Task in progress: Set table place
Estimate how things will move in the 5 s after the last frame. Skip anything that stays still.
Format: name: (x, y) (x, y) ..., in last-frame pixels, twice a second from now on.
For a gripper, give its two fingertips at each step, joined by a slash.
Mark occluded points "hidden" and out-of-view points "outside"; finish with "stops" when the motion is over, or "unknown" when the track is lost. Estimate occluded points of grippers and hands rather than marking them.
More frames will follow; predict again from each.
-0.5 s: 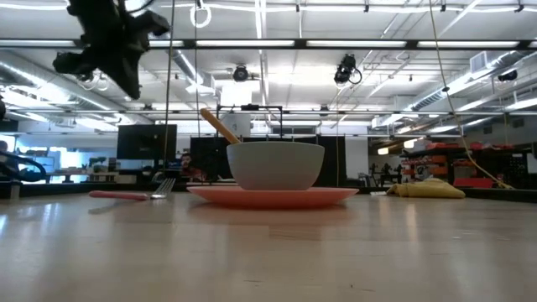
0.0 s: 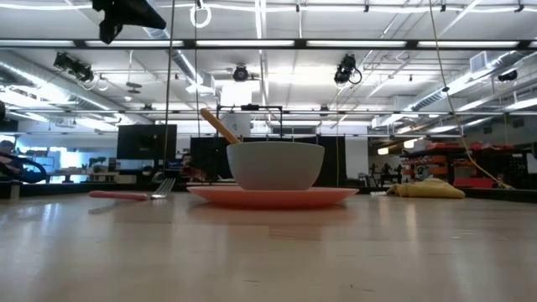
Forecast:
robot's left gripper: (167, 27)/(167, 26) (147, 30)/(147, 29) (124, 14)/(124, 14) (140, 48)/(140, 47) (146, 70)/(145, 70) (146, 72)/(145, 71) stops
robot's right gripper: outside outside outside outside outside (435, 21)/(435, 21) (432, 29)/(431, 30) stops

